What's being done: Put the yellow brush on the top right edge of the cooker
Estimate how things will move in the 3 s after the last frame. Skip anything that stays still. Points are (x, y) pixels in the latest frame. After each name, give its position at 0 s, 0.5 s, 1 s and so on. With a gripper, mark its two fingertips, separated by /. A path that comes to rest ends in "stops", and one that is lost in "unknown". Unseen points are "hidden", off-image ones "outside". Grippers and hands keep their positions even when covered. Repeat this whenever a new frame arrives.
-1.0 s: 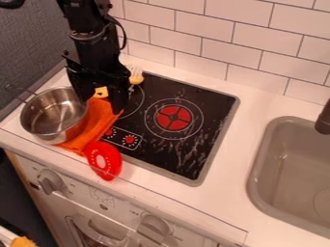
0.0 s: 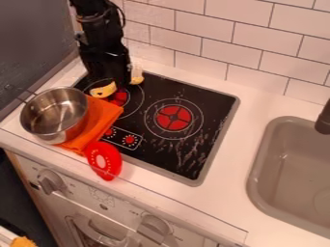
yellow brush: (119, 84) (119, 84) (119, 80) (147, 81) (175, 81) (195, 95) (200, 102)
black robot gripper: (97, 82)/(124, 89) (104, 82)/(126, 90) (112, 80)/(126, 88) (139, 83)/(153, 90) (166, 86)/(180, 93) (186, 98)/(205, 106) (183, 92)/(211, 105)

